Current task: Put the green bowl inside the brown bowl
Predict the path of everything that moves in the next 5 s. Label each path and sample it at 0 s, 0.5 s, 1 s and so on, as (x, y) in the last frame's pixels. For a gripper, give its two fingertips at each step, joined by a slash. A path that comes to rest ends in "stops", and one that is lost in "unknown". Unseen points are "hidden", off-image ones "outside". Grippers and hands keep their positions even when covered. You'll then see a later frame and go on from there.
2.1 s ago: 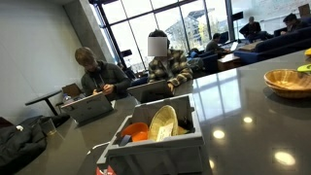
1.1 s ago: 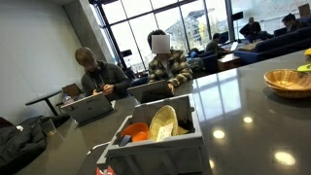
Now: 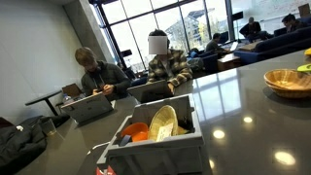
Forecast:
green bowl: hidden hidden hidden hidden hidden (305, 52) (292, 54) (277, 52) (266, 52) (267, 57) (270, 60)
robot gripper: outside outside outside outside outside outside outside outside (279, 51)/(281, 52) (279, 57)/(281, 59) (281, 62)/(283, 64)

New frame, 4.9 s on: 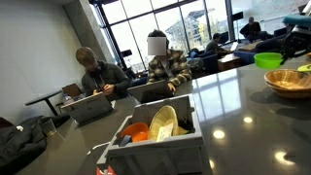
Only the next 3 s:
green bowl: (268, 60) (273, 59) (278, 59) (285, 66) (291, 78) (294, 83) (294, 83)
robot gripper: (279, 62)/(281, 64) (285, 61)/(287, 63) (291, 61)/(294, 63) (297, 64)/(302, 68) (297, 65)/(309, 71) (290, 61)/(307, 63) (283, 58)/(301, 58)

